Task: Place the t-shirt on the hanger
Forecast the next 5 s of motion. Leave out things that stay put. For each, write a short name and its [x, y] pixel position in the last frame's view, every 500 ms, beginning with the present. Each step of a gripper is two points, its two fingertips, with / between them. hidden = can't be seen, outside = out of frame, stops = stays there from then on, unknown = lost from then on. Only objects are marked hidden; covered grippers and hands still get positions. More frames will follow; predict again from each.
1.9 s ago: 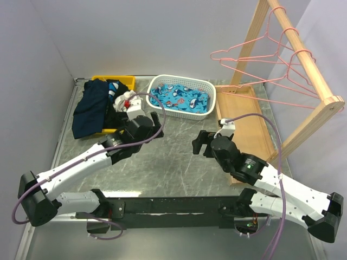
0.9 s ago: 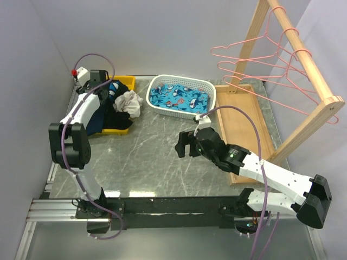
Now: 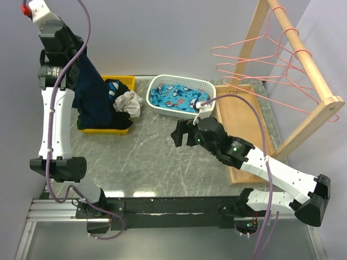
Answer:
navy t-shirt: [91, 88] [117, 89] [130, 101] [157, 150] [160, 156] [160, 157] [162, 157] [162, 157] [160, 158] [157, 154] [154, 148]
robot's left gripper: [68, 33]/[68, 33] [89, 8]/[89, 8] [115, 18]/[115, 18] [161, 102]/[162, 102] [148, 133]/[161, 131] [159, 119]/[171, 118] [184, 129]/[195, 131] [192, 137]/[193, 137] [151, 132]/[151, 132] [129, 161]/[129, 161] [122, 150]/[122, 150]
robot's right gripper: [172, 134]/[190, 130] [166, 127]/[185, 123] [162, 130]/[179, 125] [181, 136]/[197, 134] [183, 145]/[200, 145] [189, 140]/[206, 143] [207, 139]/[222, 148] [212, 141]/[226, 150] [195, 139]/[209, 143] [171, 136]/[185, 137] [169, 132]/[169, 132]

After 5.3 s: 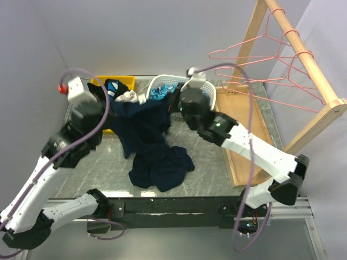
navy t-shirt: [152, 145] [152, 140] [153, 135] [155, 142] [156, 144] stops
pink wire hanger: [282, 92] [282, 92] [282, 92] [282, 92] [282, 92] [282, 92] [283, 92] [284, 92] [284, 91] [287, 88] [286, 79]
robot's left gripper: [108, 104]/[108, 104] [103, 34]/[103, 34] [118, 100]/[118, 100] [132, 146]/[136, 145] [146, 104]/[163, 104] [209, 81]/[219, 92] [230, 82]/[235, 95] [233, 83]/[238, 96] [235, 84]/[239, 95] [237, 88]/[239, 98] [241, 96]/[241, 97]
robot's right gripper: [170, 94]/[170, 94] [203, 37]/[203, 37] [184, 97]/[184, 97] [183, 149]/[186, 149] [184, 151]/[195, 151] [187, 153]/[198, 153] [187, 155]/[198, 155] [185, 157]/[197, 156] stops

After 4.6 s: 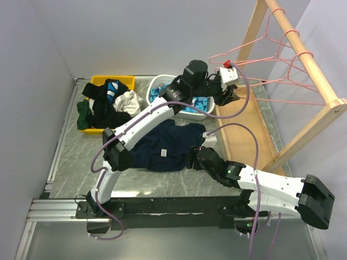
pink wire hanger: [287, 88] [286, 78] [287, 77] [281, 78] [256, 85] [221, 100] [181, 121] [150, 139] [137, 144] [136, 154] [138, 159]
robot's left gripper: [237, 89]/[239, 99] [241, 96]/[241, 96] [240, 95]/[240, 95] [235, 96]/[235, 96] [214, 104]/[214, 104] [182, 120]/[183, 121] [144, 151]/[144, 151] [121, 169]/[122, 169] [110, 177]/[110, 177] [111, 185]/[111, 185] [114, 189]/[114, 189]
robot's right gripper: [185, 158]/[197, 157] [185, 158]/[197, 157] [186, 158]/[198, 157] [187, 158]/[199, 157] [189, 156]/[203, 155] [190, 153]/[205, 152] [191, 155]/[206, 153] [180, 158]/[191, 156] [174, 158]/[183, 155] [180, 158]/[182, 157] [182, 154]/[182, 154]

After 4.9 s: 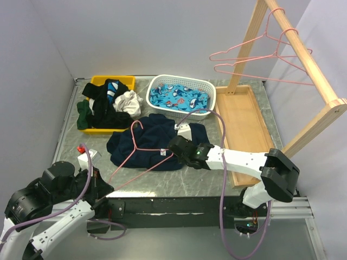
navy t-shirt: [156, 144] [156, 144] [156, 144] [156, 142] [153, 139] [152, 128] [149, 120] [144, 115] [151, 125] [155, 134] [158, 138]
pink wire hanger: [138, 159] [138, 160] [141, 160] [144, 152] [148, 136] [140, 124] [132, 115] [126, 107] [137, 109] [155, 114] [167, 126]
robot's left gripper: [113, 189]/[114, 189] [114, 188]/[114, 188] [116, 188]/[116, 188] [120, 183]/[120, 183] [129, 165]/[129, 165] [130, 153]/[130, 153] [123, 149]/[123, 149] [115, 144]/[116, 144] [126, 145]/[126, 145] [136, 145]/[136, 145] [157, 157]/[157, 157]
robot's right gripper: [182, 153]/[182, 153] [181, 153]/[181, 153] [181, 152]/[181, 152] [180, 151]/[180, 151] [162, 126]/[162, 126] [140, 126]/[140, 126] [154, 156]/[154, 156] [151, 112]/[152, 111] [142, 102]/[143, 102] [165, 108]/[166, 108] [169, 118]/[170, 117]

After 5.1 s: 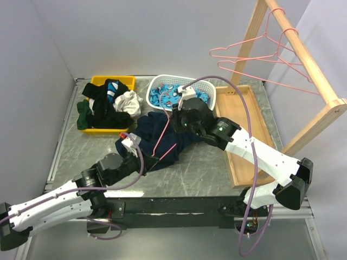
pink wire hanger: [170, 129] [174, 136] [178, 141] [184, 143] [189, 144] [195, 145] [197, 146] [200, 147] [200, 147] [196, 145] [185, 139]
robot's left gripper: [158, 159]/[158, 159] [159, 166]/[159, 166] [161, 169]/[161, 169] [166, 168]/[166, 168] [171, 168]/[171, 168] [169, 158]/[181, 166] [165, 159]/[175, 159] [174, 160]/[185, 161] [176, 162]/[180, 163] [173, 163]/[173, 163] [162, 162]/[162, 162]
robot's right gripper: [170, 121]/[172, 120] [171, 125]/[177, 123] [169, 132]/[187, 127] [171, 131]/[187, 127] [187, 133]/[190, 132] [194, 131]/[194, 131] [200, 133]/[200, 133] [203, 134]/[203, 134] [205, 134]/[205, 134] [204, 132]/[204, 132] [197, 123]/[198, 123]

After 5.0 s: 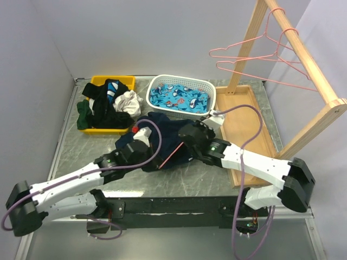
navy t-shirt: [160, 141] [160, 142] [160, 142] [159, 141] [156, 139] [156, 139] [158, 141] [158, 141] [158, 138] [154, 128] [147, 118]
pink wire hanger: [185, 139] [181, 137] [181, 136] [178, 131] [173, 124] [167, 121] [159, 122] [158, 122] [156, 118] [148, 106] [139, 96]
robot's left gripper: [163, 162]/[163, 162] [147, 166]/[147, 166] [152, 160]/[152, 160] [167, 140]/[167, 140] [156, 118]/[156, 118] [143, 124]/[156, 121] [127, 140]/[138, 143] [143, 149]/[154, 156] [144, 147]/[144, 147] [132, 144]/[132, 144] [115, 134]/[115, 134]
robot's right gripper: [198, 123]/[198, 124] [196, 123]/[196, 124] [196, 124]/[197, 124] [194, 119]/[194, 119] [186, 106]/[186, 106] [169, 107]/[169, 107] [166, 105]/[166, 105] [165, 106]/[165, 106] [160, 106]/[165, 106] [162, 103]/[179, 100] [170, 103]/[186, 101]

